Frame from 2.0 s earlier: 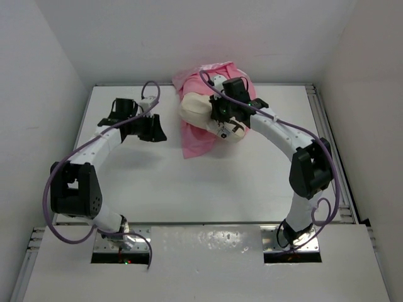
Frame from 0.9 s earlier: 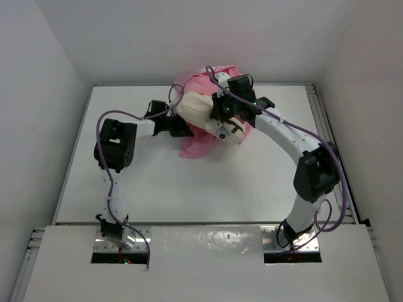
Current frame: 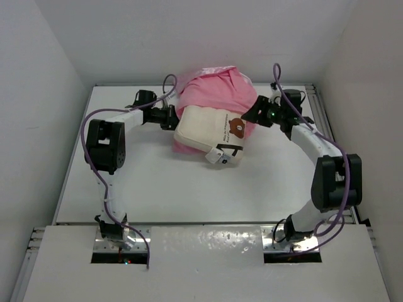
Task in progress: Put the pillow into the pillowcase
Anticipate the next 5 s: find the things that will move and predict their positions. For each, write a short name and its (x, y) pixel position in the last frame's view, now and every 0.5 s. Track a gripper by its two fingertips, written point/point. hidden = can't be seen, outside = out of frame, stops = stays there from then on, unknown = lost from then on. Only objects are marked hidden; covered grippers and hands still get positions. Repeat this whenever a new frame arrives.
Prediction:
cream pillow with bear print: (212, 126) (212, 126) (212, 126) (211, 126) (209, 122) (201, 107) (177, 99) (170, 124) (167, 136) (174, 142) (178, 144)
pink satin pillowcase: (214, 106) (214, 106) (214, 106) (214, 106) (212, 104) (207, 98) (186, 102) (188, 101) (181, 110) (176, 114) (174, 115)
robot's left gripper: (185, 129)/(185, 129) (184, 130)/(184, 130) (184, 129)/(184, 129) (183, 130)/(183, 130) (184, 129)/(184, 129) (172, 87)/(172, 87) (161, 51)/(161, 51) (166, 77)/(166, 77) (153, 95)/(153, 95) (147, 141)/(147, 141) (145, 142)/(145, 142)
robot's right gripper: (242, 117)/(250, 119) (245, 128)/(254, 134) (246, 128)/(249, 130) (255, 129)/(260, 135) (246, 126)/(246, 127) (251, 114)/(251, 114) (257, 69)/(257, 69) (204, 151)/(218, 154) (200, 140)/(215, 145) (199, 119)/(206, 121) (221, 140)/(231, 144)

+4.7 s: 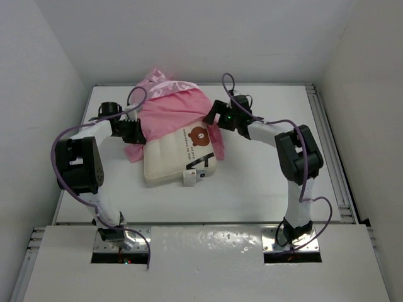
cream pillow with bear print: (178, 144) (178, 144) (178, 144) (179, 144) (179, 144) (179, 144) (173, 123) (161, 65) (159, 49) (152, 34) (163, 38)
pink satin pillowcase: (174, 115) (174, 115) (175, 115) (176, 115) (176, 115) (176, 115) (175, 109) (172, 97) (160, 90) (148, 70) (165, 81)
robot's left gripper: (146, 142)/(146, 142) (143, 143)/(143, 143) (133, 154)/(138, 155) (134, 158)/(134, 158) (134, 139)/(134, 139) (136, 146)/(136, 146) (132, 122)/(132, 122) (109, 45)/(109, 45) (98, 12)/(98, 12) outside outside
robot's right gripper: (205, 120)/(219, 124) (217, 147)/(228, 150) (223, 152)/(223, 152) (224, 151)/(224, 151) (224, 139)/(233, 141) (218, 142)/(221, 142) (219, 130)/(219, 130) (227, 50)/(227, 50) (230, 35)/(230, 35) (238, 15)/(238, 15) (236, 7)/(236, 7)

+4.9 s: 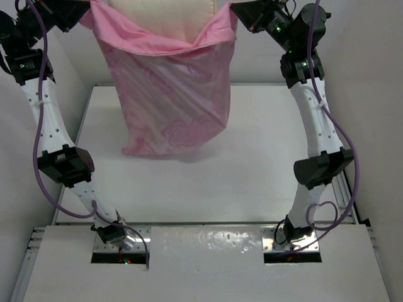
pink satin pillowcase: (169, 82) (158, 76) (165, 74) (104, 99) (115, 118) (162, 114) (158, 122) (164, 133) (169, 135) (163, 135) (176, 129)
robot's left gripper: (84, 0)/(84, 0) outside outside outside outside outside (91, 38)/(91, 38) (108, 42)/(108, 42) (122, 48)/(122, 48) (82, 104)/(87, 101) (92, 125)/(112, 123)
robot's right gripper: (233, 3)/(233, 3) (244, 6)/(244, 6) outside outside (170, 74)/(185, 57) (190, 96)/(205, 81) (219, 132)/(236, 134) (214, 133)/(229, 132) (204, 135)/(216, 140) (216, 109)/(216, 109) (225, 89)/(239, 95)

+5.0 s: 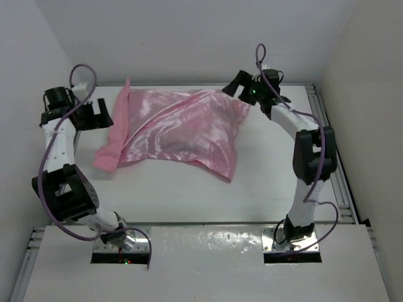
pink satin pillowcase: (176, 129) (175, 130) (173, 130) (172, 130) (174, 134) (177, 137) (178, 137) (190, 135) (206, 130) (209, 127) (210, 128)
robot's left gripper: (92, 125)/(112, 123) (110, 142)/(128, 150) (102, 140)/(102, 140) (96, 150)/(96, 150) (89, 161)/(90, 161) (75, 136)/(89, 134) (89, 126)/(106, 123) (114, 118)/(114, 118) (132, 112)/(132, 112) (122, 104)/(126, 104) (120, 108)/(128, 111)
robot's right gripper: (225, 89)/(239, 95) (225, 157)/(241, 158) (233, 160)/(233, 160) (250, 150)/(250, 150) (261, 149)/(261, 149) (257, 120)/(272, 128) (243, 96)/(251, 106) (249, 105)/(249, 105) (285, 71)/(285, 71) (289, 61)/(297, 67) (271, 106)/(289, 113)

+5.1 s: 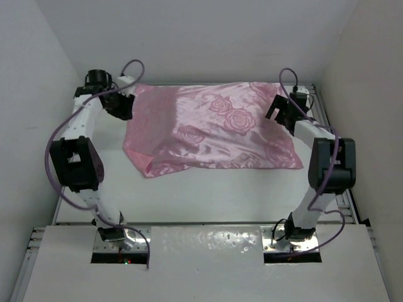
pink satin pillowcase: (210, 128) (210, 128) (209, 128) (210, 128) (208, 130) (202, 136) (199, 138) (198, 140) (200, 142) stops
robot's left gripper: (126, 115)/(133, 118) (138, 151)/(147, 158) (130, 154)/(130, 154) (137, 145)/(150, 155) (137, 164)/(137, 164) (115, 186)/(116, 186) (94, 145)/(114, 150) (113, 142)/(128, 143) (121, 135)/(126, 135) (114, 120)/(127, 119) (87, 91)/(107, 91)
robot's right gripper: (270, 113)/(288, 121) (284, 148)/(299, 162) (289, 161)/(294, 168) (287, 163)/(292, 170) (288, 166)/(292, 170) (296, 166)/(296, 166) (286, 146)/(300, 157) (283, 167)/(283, 167) (292, 184)/(292, 184) (298, 141)/(314, 156) (297, 131)/(316, 142)

